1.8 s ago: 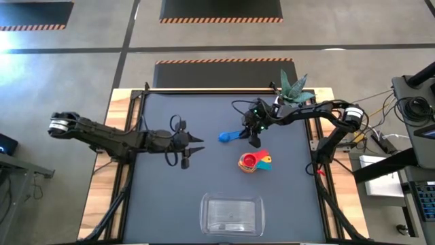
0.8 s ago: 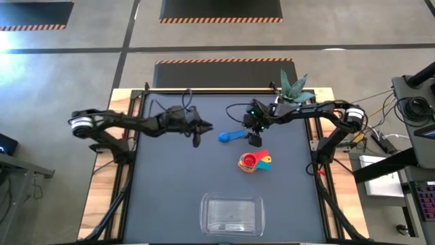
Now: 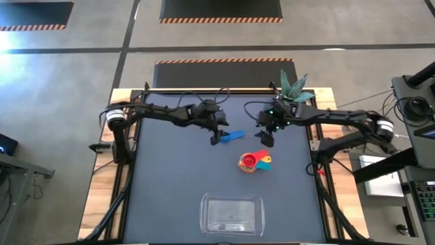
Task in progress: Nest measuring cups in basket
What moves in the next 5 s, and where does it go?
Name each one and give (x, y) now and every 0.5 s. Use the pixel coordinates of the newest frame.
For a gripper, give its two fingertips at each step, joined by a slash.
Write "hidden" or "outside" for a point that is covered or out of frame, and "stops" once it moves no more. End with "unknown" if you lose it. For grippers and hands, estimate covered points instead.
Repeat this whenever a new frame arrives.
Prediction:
robot's left gripper: (229, 126)/(230, 134) (226, 131)/(227, 141) (225, 129)/(227, 140) (228, 132)/(229, 143) (226, 133)/(227, 140) (225, 134)/(225, 135) (219, 131)/(220, 139) (217, 132)/(219, 143) (218, 133)/(219, 141) (221, 130)/(222, 141) (222, 131)/(223, 141)

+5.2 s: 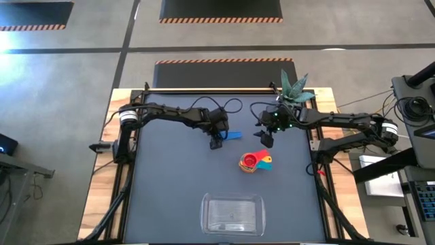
blue measuring cup: (228, 135) (229, 135) (230, 135) (230, 135) (229, 135) (229, 135) (229, 134) (229, 133) (230, 132) (233, 129) (237, 125)
robot's right gripper: (254, 134)/(255, 126) (254, 134)/(255, 126) (253, 135)/(254, 127) (251, 135)/(249, 126) (247, 136)/(244, 128) (241, 134)/(238, 127) (239, 131)/(237, 127) (240, 131)/(238, 127) (239, 127)/(239, 127) (240, 123)/(240, 123) (247, 129)/(247, 128)

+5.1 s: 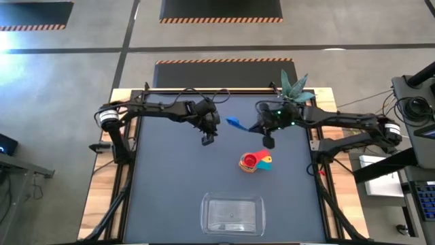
blue measuring cup: (237, 125) (241, 132) (245, 140) (248, 146) (248, 148) (250, 152) (251, 157) (253, 161) (253, 164) (254, 163) (256, 162)
robot's left gripper: (217, 131)/(218, 135) (220, 132)/(220, 136) (220, 125)/(220, 128) (206, 120)/(206, 123) (183, 120)/(183, 124) (171, 125)/(171, 129) (170, 126)/(170, 130) (173, 124)/(173, 128) (184, 125)/(184, 129) (188, 128)/(187, 132) (188, 128)/(187, 132)
robot's right gripper: (249, 130)/(249, 130) (255, 142)/(255, 142) (258, 148)/(258, 148) (262, 152)/(262, 152) (262, 152)/(262, 152) (264, 156)/(264, 156) (264, 161)/(264, 161) (265, 164)/(265, 164) (264, 166)/(264, 166) (267, 168)/(267, 167) (268, 164)/(268, 164)

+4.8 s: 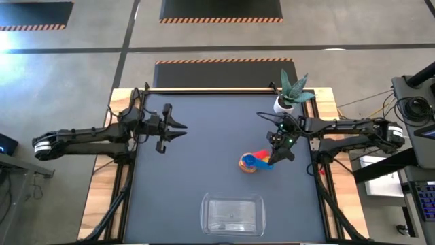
robot's left gripper: (188, 128)/(187, 132) (188, 128)/(187, 132) (188, 128)/(187, 132) (188, 129)/(187, 132) (188, 130)/(188, 134) (202, 134)/(202, 138) (237, 134)/(236, 138) (252, 138)/(252, 138) (258, 138)/(258, 138) (255, 143)/(255, 143) (254, 144)/(254, 144)
robot's right gripper: (268, 164)/(268, 164) (270, 165)/(270, 165) (269, 164)/(268, 162) (264, 155)/(263, 152) (261, 156)/(261, 153) (260, 163)/(260, 161) (264, 175)/(264, 173) (264, 177)/(264, 175) (258, 182)/(258, 180) (259, 182)/(259, 180) (261, 180)/(261, 178)

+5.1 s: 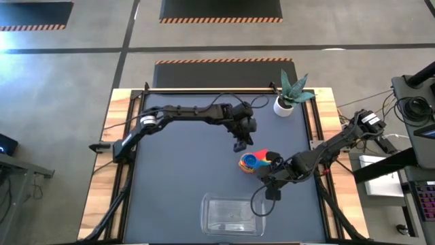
robot's right gripper: (262, 180)/(262, 177) (263, 179)/(263, 177) (259, 178)/(259, 175) (260, 178)/(260, 176) (262, 177)/(262, 175) (263, 175)/(263, 172) (263, 175)/(263, 173) (263, 175)/(263, 173) (264, 175)/(264, 172) (267, 171)/(267, 169) (263, 176)/(263, 174)

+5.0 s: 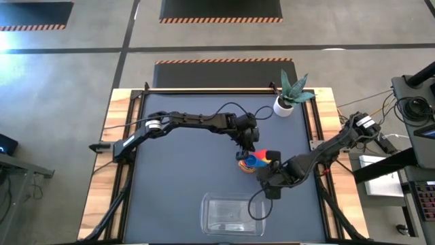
robot's left gripper: (255, 151)/(255, 151) (255, 153)/(255, 153) (254, 156)/(254, 156) (254, 155)/(254, 155) (252, 149)/(252, 149) (248, 137)/(248, 137) (235, 129)/(235, 129) (211, 133)/(211, 133) (200, 135)/(200, 135) stops
robot's right gripper: (263, 176)/(263, 174) (266, 174)/(266, 172) (267, 169)/(267, 167) (266, 171)/(266, 169) (266, 172)/(266, 169) (268, 171)/(268, 166) (268, 173)/(269, 162) (264, 166)/(267, 151) (261, 165)/(261, 150) (262, 167)/(260, 152) (261, 166)/(258, 152)

